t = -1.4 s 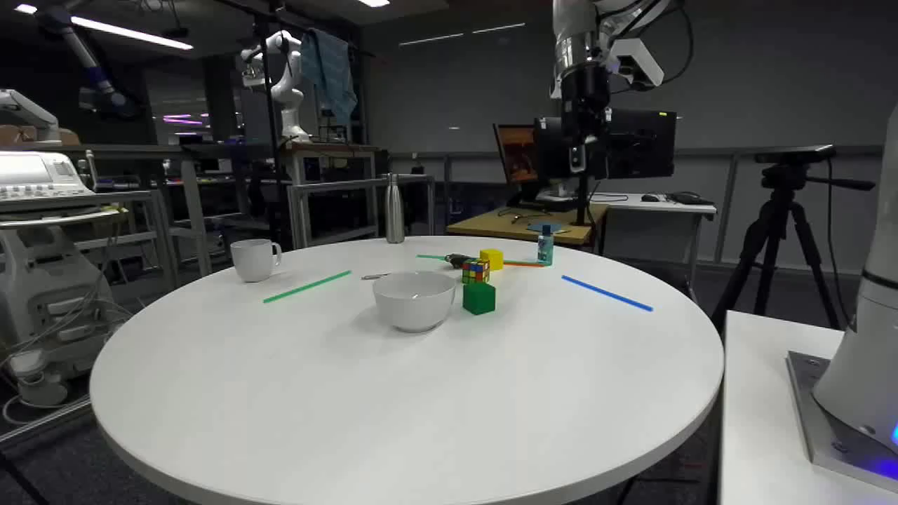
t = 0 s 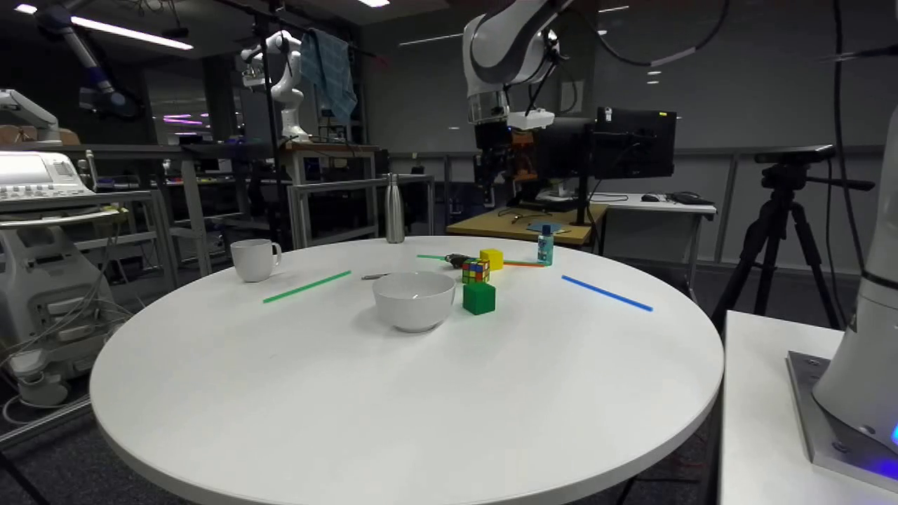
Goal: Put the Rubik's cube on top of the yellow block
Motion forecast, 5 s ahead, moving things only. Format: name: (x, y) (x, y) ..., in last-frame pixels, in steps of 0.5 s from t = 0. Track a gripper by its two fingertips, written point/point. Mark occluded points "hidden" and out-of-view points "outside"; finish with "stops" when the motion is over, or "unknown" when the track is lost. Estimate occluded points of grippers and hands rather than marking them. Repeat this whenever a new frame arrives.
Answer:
Rubik's cube: (476, 272) (476, 272) (476, 272) (476, 272) (476, 272) (476, 272) (476, 272) (476, 272) (476, 270) (482, 252) (485, 233)
gripper: (509, 198)/(490, 207) (498, 213)/(483, 226) (499, 228)/(487, 242) (497, 242)/(488, 255) (484, 251)/(476, 264) (483, 248)/(475, 260) (482, 255)/(473, 267) (484, 266)/(478, 275) (485, 267)/(479, 275) (491, 250)/(485, 258) (495, 229)/(488, 236)

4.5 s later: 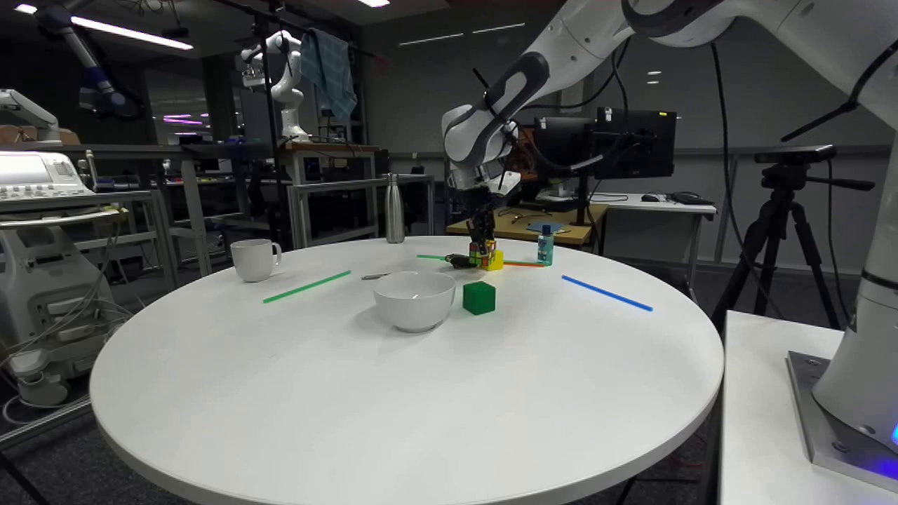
Rubik's cube: (483, 251) (486, 233) (491, 231) (496, 232) (499, 233) (495, 237) stops
gripper: (491, 248)/(485, 256) (495, 228)/(488, 236) (500, 227)/(493, 235) (509, 226)/(501, 234) (509, 229)/(501, 237) (504, 232)/(496, 240) (502, 236)/(494, 244) (505, 233)/(492, 246) (507, 236)/(492, 247) (516, 229)/(499, 240) (531, 220)/(514, 229)

